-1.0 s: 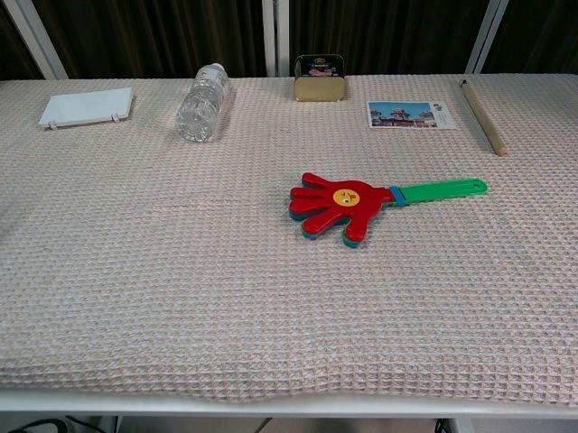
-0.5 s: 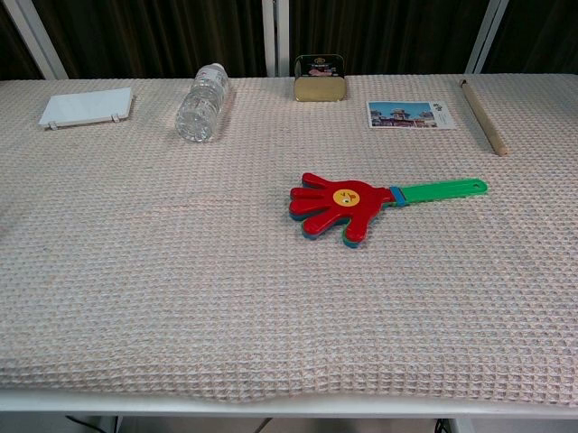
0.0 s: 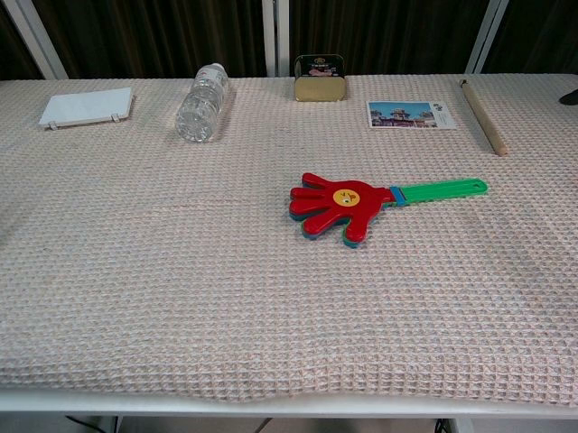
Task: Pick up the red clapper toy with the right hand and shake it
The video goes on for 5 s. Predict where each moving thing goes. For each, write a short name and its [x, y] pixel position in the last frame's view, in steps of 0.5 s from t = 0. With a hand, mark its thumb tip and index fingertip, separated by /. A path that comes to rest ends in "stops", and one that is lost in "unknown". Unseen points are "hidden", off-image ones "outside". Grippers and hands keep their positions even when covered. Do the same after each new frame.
red hand-shaped clapper toy with green handle: [368, 202] [368, 202] [368, 202] [368, 202] [368, 202] [365, 201] [359, 179] [371, 116] [411, 4] [438, 26] [402, 103]
right five-fingered robot hand: [576, 180]/[560, 100] [459, 214]/[408, 130] [408, 217]/[371, 158] [395, 215]/[371, 178] [390, 210]/[375, 185] [386, 200]/[373, 180] [380, 179]/[371, 160] [389, 124]/[387, 102] [413, 24]/[422, 9] [432, 28]/[437, 20] [426, 105]/[419, 83]

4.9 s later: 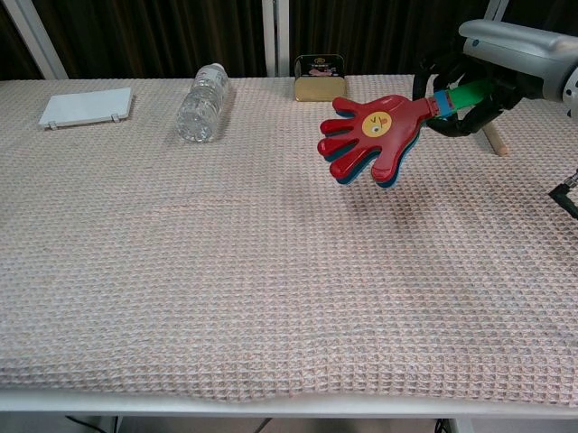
red hand-shaped clapper toy with green handle: [401, 124] [408, 18] [522, 2] [405, 61] [412, 72] [562, 2] [450, 12] [415, 98] [394, 102] [352, 147] [346, 206]
right five-fingered robot hand: [427, 122]/[416, 100] [421, 38]/[428, 13] [483, 0]/[497, 0] [432, 65]/[425, 33] [443, 70]/[438, 40] outside [451, 30]/[453, 4] [442, 100]/[435, 77] [415, 115]/[415, 90] [368, 157]/[368, 133] [378, 198]/[361, 99]

